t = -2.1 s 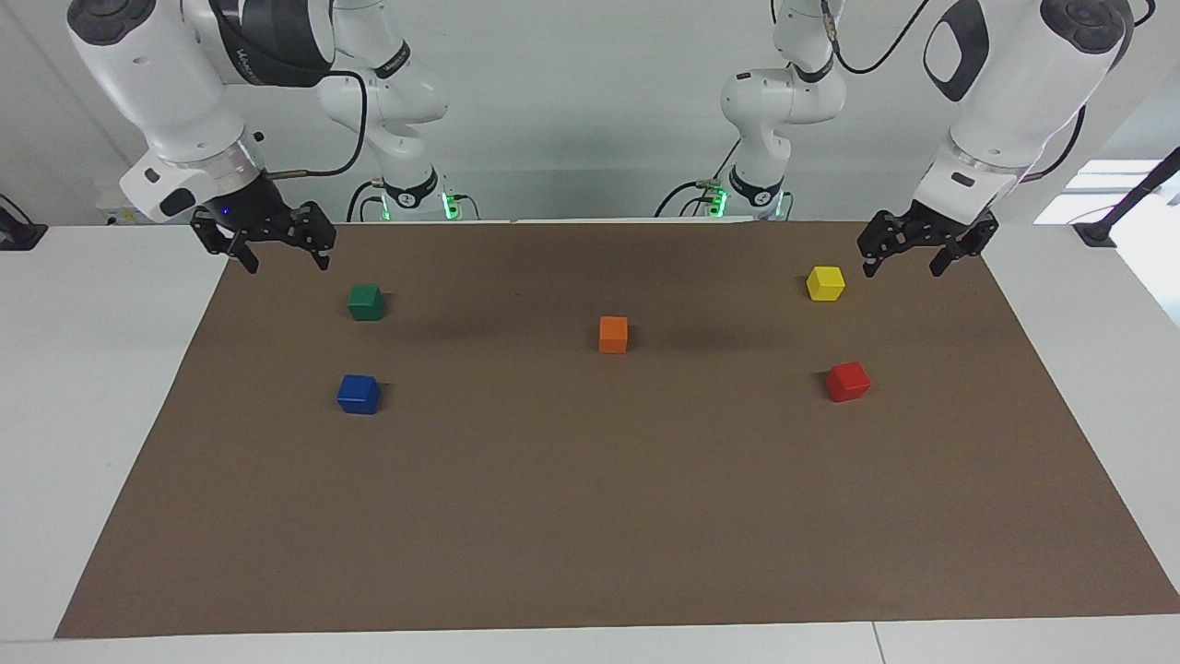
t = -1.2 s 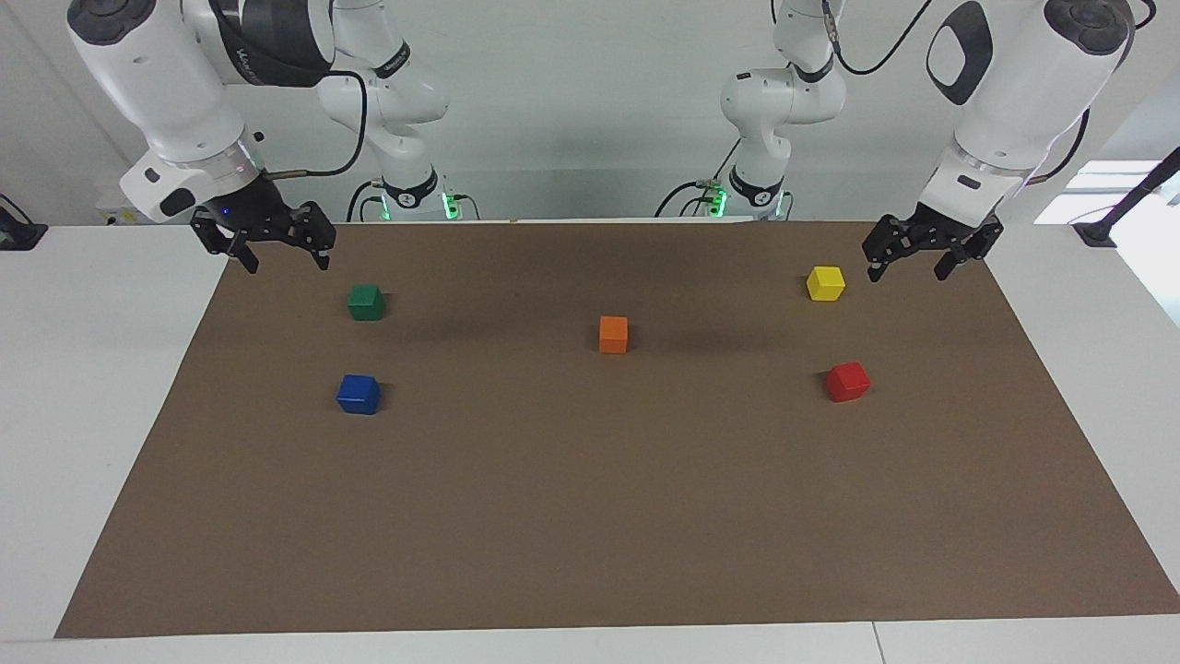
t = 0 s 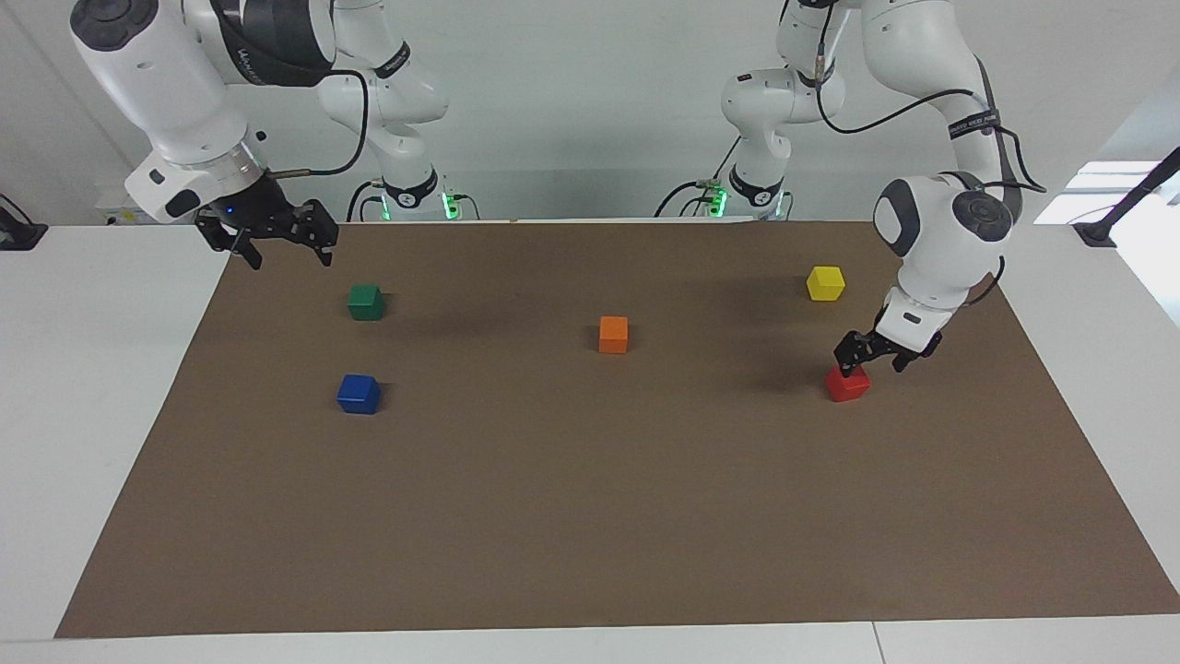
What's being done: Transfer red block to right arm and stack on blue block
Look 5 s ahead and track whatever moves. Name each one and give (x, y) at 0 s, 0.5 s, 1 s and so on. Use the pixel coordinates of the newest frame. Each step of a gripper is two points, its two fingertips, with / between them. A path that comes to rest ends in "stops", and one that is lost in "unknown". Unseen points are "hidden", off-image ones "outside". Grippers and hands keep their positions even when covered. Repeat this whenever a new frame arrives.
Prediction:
red block: (846, 382) (846, 382) (848, 382) (857, 362) (800, 283) (699, 236) (642, 228) (615, 230) (611, 239) (611, 246) (612, 255)
robot's left gripper: (847, 374)/(896, 368) (830, 384)/(877, 378) (828, 389)/(862, 383) (838, 362)/(863, 353) (788, 290)/(803, 275) (678, 247)/(688, 225) (634, 241)/(636, 216) (606, 254)/(600, 226) (611, 270)/(602, 241) stops
robot's right gripper: (260, 263)/(325, 260) (261, 266)/(327, 260) (318, 276)/(370, 252) (400, 300)/(423, 262) (465, 288)/(458, 245) (536, 287)/(505, 248) (603, 267)/(567, 232) (624, 265)/(590, 230) (626, 262)/(597, 231) (632, 260)/(611, 237) (636, 265)/(616, 242)

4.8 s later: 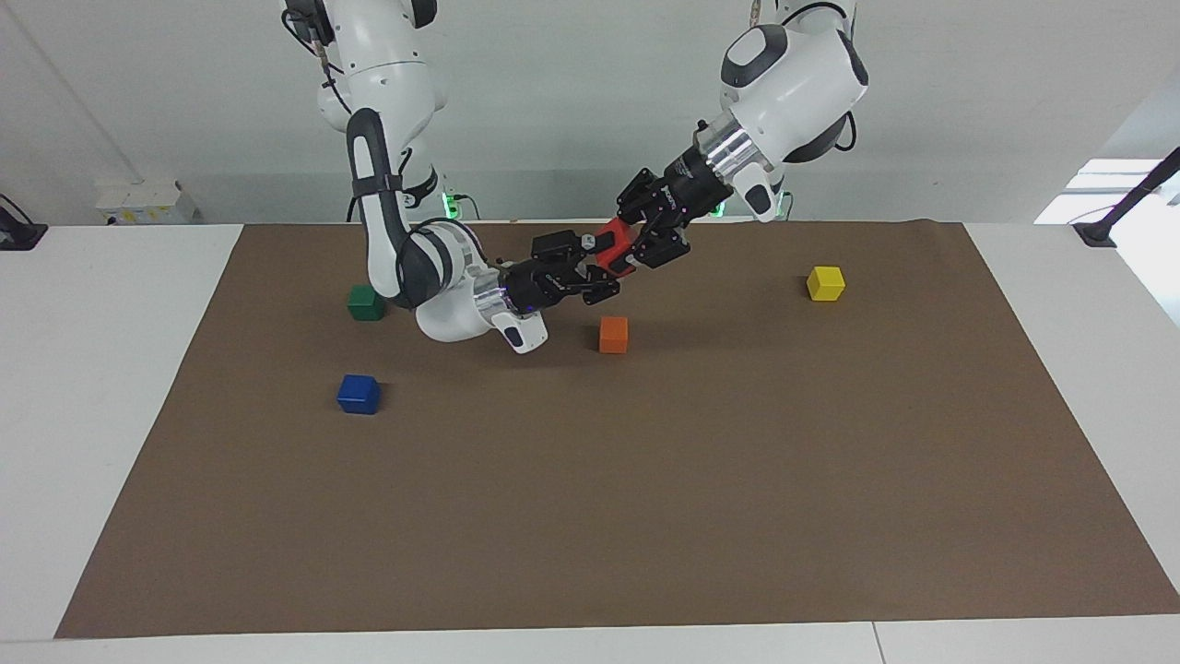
red block: (614, 249) (609, 263) (553, 267) (465, 275) (327, 303) (303, 335) (316, 373) (327, 386) (337, 385) stops
robot's left gripper: (612, 270)/(602, 242) (639, 268)/(624, 223) (728, 277)/(719, 240) (824, 301)/(834, 274) (844, 314)/(887, 292) (851, 316)/(898, 298) (864, 310)/(915, 295) (850, 318)/(902, 305) (848, 310)/(902, 299) (850, 281)/(905, 270) (851, 283)/(906, 273)
robot's right gripper: (635, 260)/(614, 238) (629, 280)/(614, 258) (585, 286)/(583, 263) (436, 302)/(452, 279) (293, 317)/(328, 309) (291, 362)/(328, 359) (301, 396)/(336, 394) (313, 401)/(346, 401) (324, 399)/(356, 400) stops

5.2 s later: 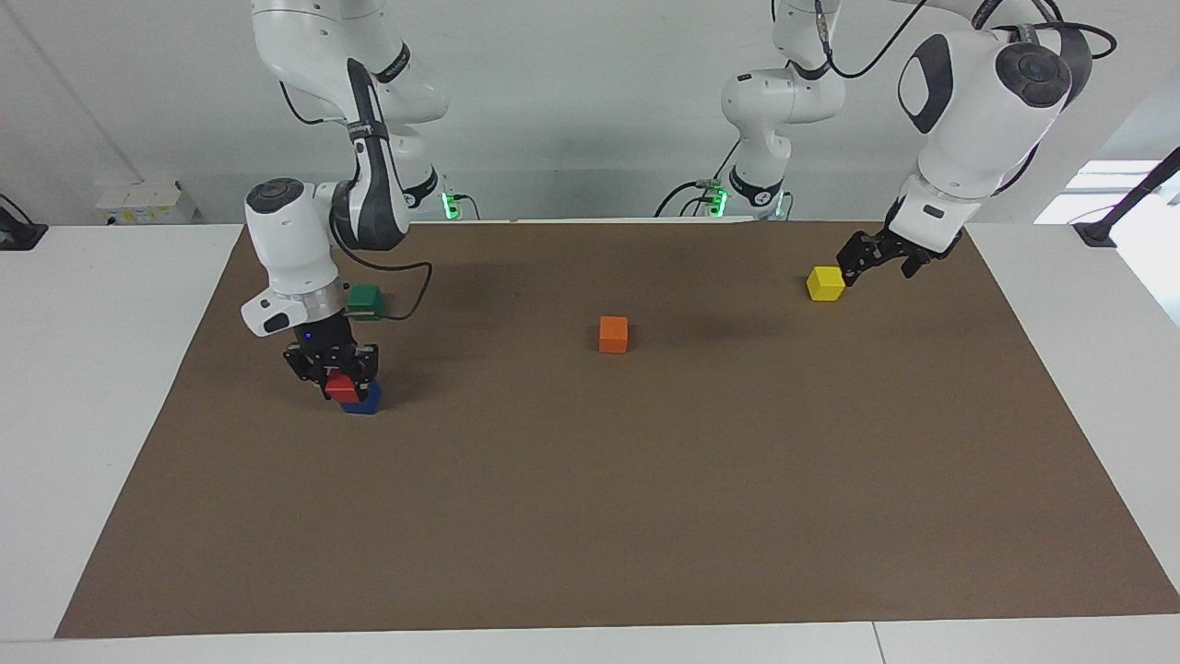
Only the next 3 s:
robot's right gripper: (331, 396)/(361, 397) (323, 387)/(372, 389) (302, 358)/(357, 361) (279, 304)/(340, 305) (263, 297)/(328, 295) (256, 279)/(320, 278) (248, 278)/(312, 278)

